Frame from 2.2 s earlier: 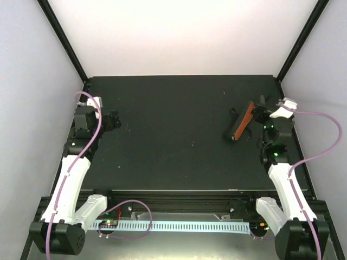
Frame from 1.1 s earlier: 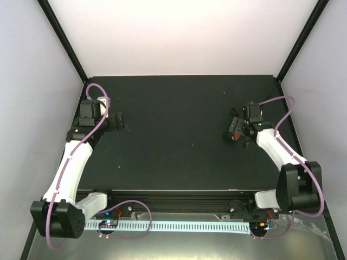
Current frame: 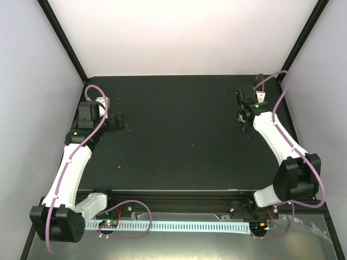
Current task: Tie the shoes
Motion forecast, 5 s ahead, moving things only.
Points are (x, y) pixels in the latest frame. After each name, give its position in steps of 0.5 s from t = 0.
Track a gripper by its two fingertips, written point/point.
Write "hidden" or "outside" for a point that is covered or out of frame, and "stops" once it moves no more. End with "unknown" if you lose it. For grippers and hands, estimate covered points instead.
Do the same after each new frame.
black shoe with orange sole: (254, 97) (208, 99) (188, 106) (190, 128) (199, 137) (202, 140) stops
black shoelace: (246, 103) (204, 105) (167, 107) (174, 127) (180, 130) (183, 132) (184, 133) (184, 133) (184, 132) (191, 132) (198, 136)
right gripper: (244, 111)/(242, 119) (205, 113)/(204, 122) (190, 117)/(190, 125) (194, 140)/(193, 146) (205, 145)/(204, 153) (194, 126)/(194, 138) (180, 118)/(183, 130) (170, 121)/(175, 132) (170, 123)/(173, 127) (204, 121)/(204, 124) (232, 118)/(232, 126)

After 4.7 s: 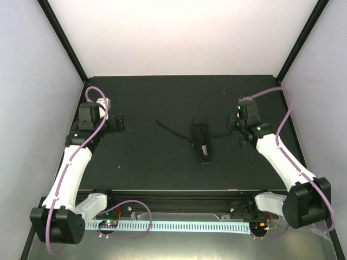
black shoe with orange sole: (202, 140) (202, 140) (202, 140) (202, 140) (202, 140) (202, 140) (202, 140) (202, 140) (197, 145) (192, 154) (191, 157)
black shoelace: (197, 133) (200, 138) (200, 138) (200, 138) (200, 138) (200, 137) (207, 136) (210, 136) (206, 140) (202, 146) (201, 147)
left gripper: (123, 116)/(124, 129) (129, 116)/(129, 130) (128, 115)/(128, 129) (136, 122)/(135, 135) (148, 134)/(146, 146) (165, 148)/(162, 160) (193, 148)/(191, 159) (205, 149)/(202, 159) (197, 152)/(194, 162) (185, 168)/(180, 178) (183, 159)/(178, 169)
right gripper: (230, 121)/(230, 124) (233, 114)/(233, 128) (183, 124)/(187, 137) (174, 129)/(179, 138) (174, 131)/(178, 137) (176, 132)/(178, 134) (195, 128)/(195, 130) (202, 127)/(202, 130) (197, 129)/(197, 132) (195, 137)/(195, 139) (195, 136)/(195, 138)

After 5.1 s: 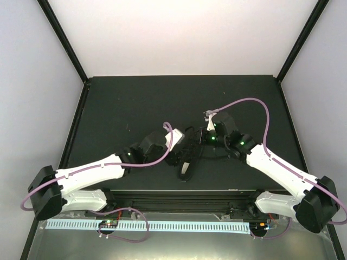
black shoelace: (201, 147) (201, 147) (199, 148) (199, 150) (198, 150) (198, 150) (197, 139) (197, 135) stops
left gripper: (183, 154)/(178, 164) (195, 144)/(191, 152) (189, 143)/(188, 147) (183, 146)/(182, 149) (182, 148)/(181, 151) (183, 145)/(182, 148) (186, 139)/(185, 142) (191, 140)/(190, 142) (194, 139)/(192, 142) stops
right gripper: (196, 134)/(196, 137) (196, 134)/(196, 137) (204, 130)/(203, 140) (225, 138)/(220, 151) (224, 149)/(222, 157) (222, 153)/(222, 156) (220, 126)/(219, 129) (208, 115)/(208, 118) (206, 115)/(206, 118) (204, 116)/(204, 118) (201, 115)/(201, 120)

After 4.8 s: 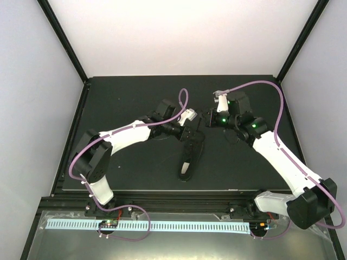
black shoelace: (195, 134) (193, 137) (192, 143) (192, 144) (192, 145) (191, 146) stops
left gripper: (194, 136)/(193, 139) (190, 139)/(189, 141) (189, 139)/(188, 142) (189, 139)/(188, 142) (189, 139)/(188, 141) (189, 139)/(188, 141) (186, 139)/(185, 142) (180, 146)/(177, 152) (180, 153)/(176, 161) (184, 152)/(180, 160) (187, 152)/(183, 158)
right gripper: (203, 116)/(203, 119) (197, 118)/(197, 125) (194, 133)/(195, 139) (193, 138)/(194, 142) (192, 142)/(193, 146) (193, 145)/(194, 148) stops

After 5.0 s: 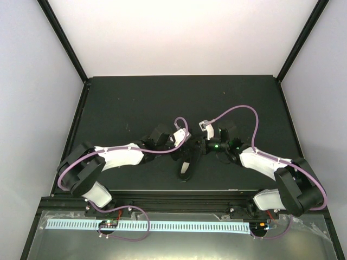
black shoelace: (190, 147) (190, 147) (190, 147) (189, 148) (188, 149) (187, 148) (190, 146) (193, 149) (194, 153) (199, 154) (204, 154)
left gripper: (187, 152)/(183, 158) (184, 152)/(181, 157) (180, 153)/(179, 156) (174, 150)/(173, 153) (172, 149)/(171, 152) (169, 147)/(168, 150) (157, 144)/(157, 146) (144, 145)/(144, 148) (140, 150)/(140, 153) (161, 153)/(157, 162) (178, 157)/(171, 165)
right gripper: (195, 144)/(196, 147) (196, 142)/(197, 147) (197, 140)/(198, 146) (204, 145)/(204, 155) (205, 148)/(205, 156) (206, 150)/(206, 153) (224, 148)/(224, 151) (245, 152)/(244, 154) (252, 158)/(251, 160) (250, 157)/(249, 159) (248, 156)/(248, 158)

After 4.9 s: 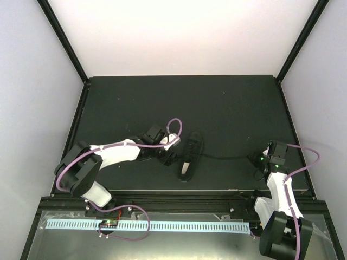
black shoelace: (204, 154) (204, 154) (204, 154) (204, 153) (200, 147) (193, 144) (188, 147) (186, 148) (183, 148) stops
left gripper: (178, 157)/(171, 165) (178, 158)/(170, 165) (178, 157)/(170, 164) (176, 155)/(169, 164) (177, 154)/(171, 163) (178, 155)/(171, 164) (178, 155)/(171, 165) (178, 155)/(171, 165) (177, 149)/(169, 159) (178, 141)/(170, 151) (180, 139)/(172, 149)
right gripper: (248, 156)/(248, 158) (247, 155)/(247, 157) (247, 154)/(247, 157) (248, 152)/(248, 154) (231, 126)/(230, 129) (201, 120)/(200, 123) (190, 136)/(190, 139) (189, 146)/(189, 149) stops

